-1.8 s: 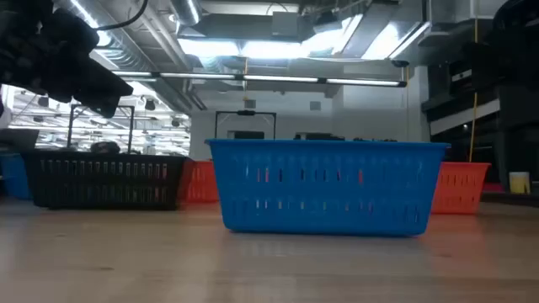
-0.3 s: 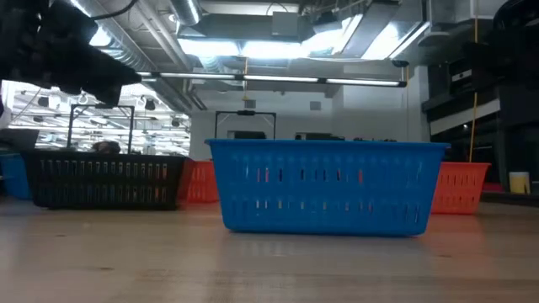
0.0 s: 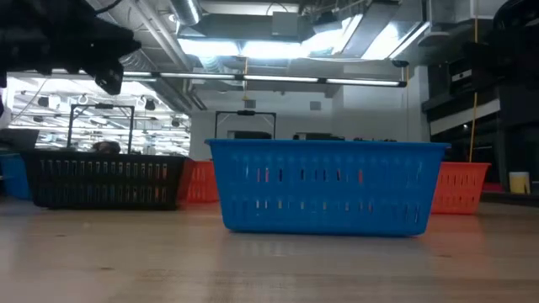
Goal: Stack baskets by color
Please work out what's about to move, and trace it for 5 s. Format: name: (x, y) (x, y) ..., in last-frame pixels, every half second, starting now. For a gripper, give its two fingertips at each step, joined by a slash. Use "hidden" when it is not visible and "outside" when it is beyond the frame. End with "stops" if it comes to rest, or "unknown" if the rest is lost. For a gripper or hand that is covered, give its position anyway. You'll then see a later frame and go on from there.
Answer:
red plastic basket: (424, 188) (424, 188) (424, 188) (424, 188) (424, 188) (424, 188) (404, 151) (314, 76) (284, 109) (280, 144) hidden
robot's left gripper: (139, 41)/(132, 33) (142, 32)/(136, 26) (153, 30)/(150, 24) (177, 63)/(177, 58) (186, 72)/(187, 68) (186, 73)/(187, 69) (186, 74)/(187, 70) (186, 74)/(187, 70) (185, 77)/(186, 73) (184, 80)/(185, 76) (182, 83)/(184, 79)
robot's right gripper: (476, 39)/(455, 49) (473, 13)/(453, 27) outside (408, 88)/(407, 94) (384, 147)/(379, 149) (382, 182)/(376, 182) (376, 154)/(376, 154) (296, 50)/(296, 50) (279, 114)/(279, 114) (275, 140)/(275, 140) (279, 144)/(279, 143)

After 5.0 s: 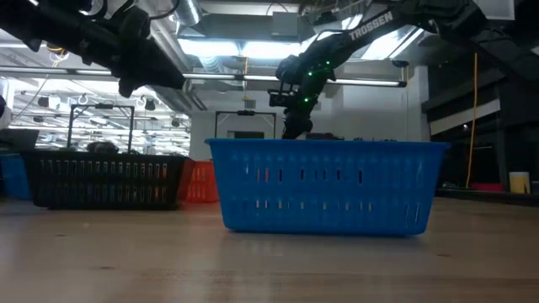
red plastic basket: (214, 181) (214, 181) (214, 181) (214, 181) (214, 181) (214, 181) (211, 176) (229, 152) (271, 145) (285, 149) hidden
robot's right gripper: (279, 144)/(279, 143) (273, 132)/(274, 129) (277, 150)/(279, 144) (279, 138)/(279, 134) (257, 142)/(248, 141) (240, 159)/(228, 153) (232, 178)/(222, 170) (222, 138)/(222, 137) (285, 133)/(285, 132) (280, 141)/(280, 141) (281, 141)/(281, 141)

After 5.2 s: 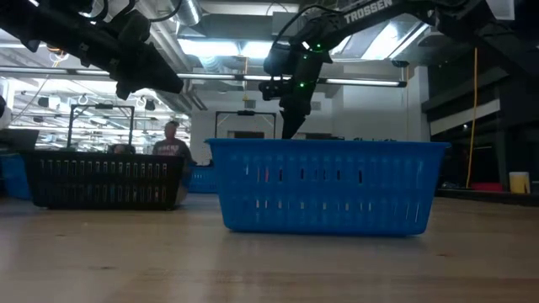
robot's left gripper: (180, 87)/(182, 84) (180, 87)/(182, 84) (180, 87)/(182, 84) (180, 87)/(182, 84) (180, 87)/(182, 84) (180, 87)/(182, 84) (180, 87)/(182, 84) (181, 85)/(183, 82) (187, 73)/(188, 69) (187, 73)/(188, 69) (179, 112)/(181, 111)
robot's right gripper: (281, 141)/(281, 141) (277, 136)/(278, 136) (279, 135)/(280, 132) (278, 148)/(278, 144) (283, 134)/(283, 131) (266, 162)/(266, 161) (265, 161)/(266, 160) (293, 144)/(293, 144) (361, 154)/(361, 153) (310, 159)/(311, 160) (346, 149)/(348, 148)

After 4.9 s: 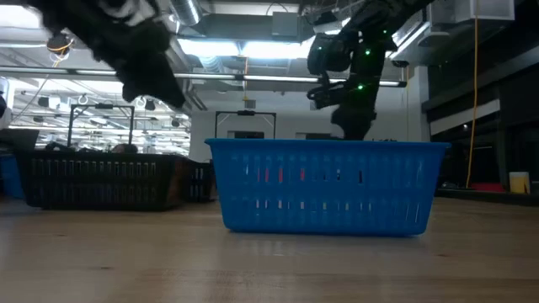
black plastic basket: (184, 182) (184, 182) (180, 174) (172, 153) (163, 133) (154, 124) (144, 134) (133, 144) (131, 146) (130, 155) hidden
robot's left gripper: (182, 104)/(183, 101) (194, 136)/(193, 136) (186, 175)/(183, 176) (192, 154)/(192, 154) (152, 115)/(152, 115) (175, 111)/(175, 111) (154, 117)/(154, 117) (143, 140)/(143, 140) stops
robot's right gripper: (344, 155)/(345, 153) (346, 137)/(346, 138) (346, 137)/(347, 138) (346, 137)/(346, 138) (345, 137)/(345, 138) (337, 134)/(337, 136) stops

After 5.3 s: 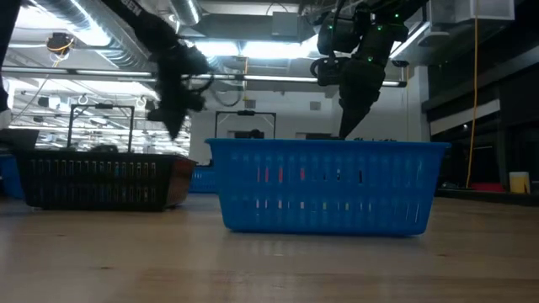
blue plastic basket: (327, 187) (327, 187) (327, 187) (327, 187) (320, 188) (282, 160) (244, 131) (221, 121) (219, 141) (210, 166) (210, 166)
robot's left gripper: (178, 134)/(175, 137) (180, 134)/(176, 133) (150, 66)/(148, 61) (134, 56)/(132, 52) (135, 57)/(132, 52) (148, 53)/(146, 49) (166, 42)/(164, 38) stops
robot's right gripper: (338, 134)/(338, 136) (323, 110)/(321, 114) (309, 130)/(307, 133) (308, 148)/(307, 151) (313, 185)/(313, 185) (254, 77)/(254, 77) (232, 77)/(232, 77) (235, 121)/(235, 121) (229, 136)/(229, 136) (224, 134)/(227, 134) (222, 125)/(228, 121)

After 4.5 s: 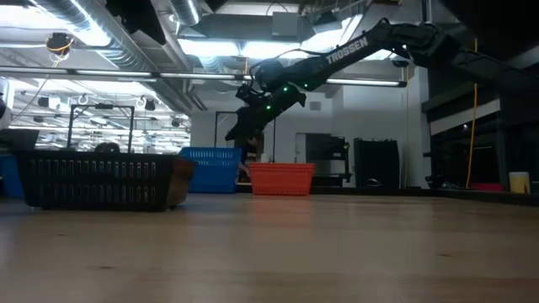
blue plastic basket: (210, 166) (210, 166) (210, 166) (209, 170) (209, 174) (209, 178) stops
robot's left gripper: (165, 42)/(164, 38) (165, 42)/(164, 38) (169, 50)/(167, 47) (171, 59)/(169, 56) (170, 60)/(169, 56) (170, 60)/(169, 56) (161, 64)/(159, 61) stops
robot's right gripper: (224, 134)/(227, 134) (222, 125)/(228, 121) (213, 142)/(218, 136) (211, 141)/(216, 136) (221, 143)/(226, 138) (220, 151)/(225, 145) (241, 126)/(244, 126) (198, 153)/(202, 152) (207, 164)/(212, 162) (212, 163)/(217, 160) (193, 150)/(199, 150)

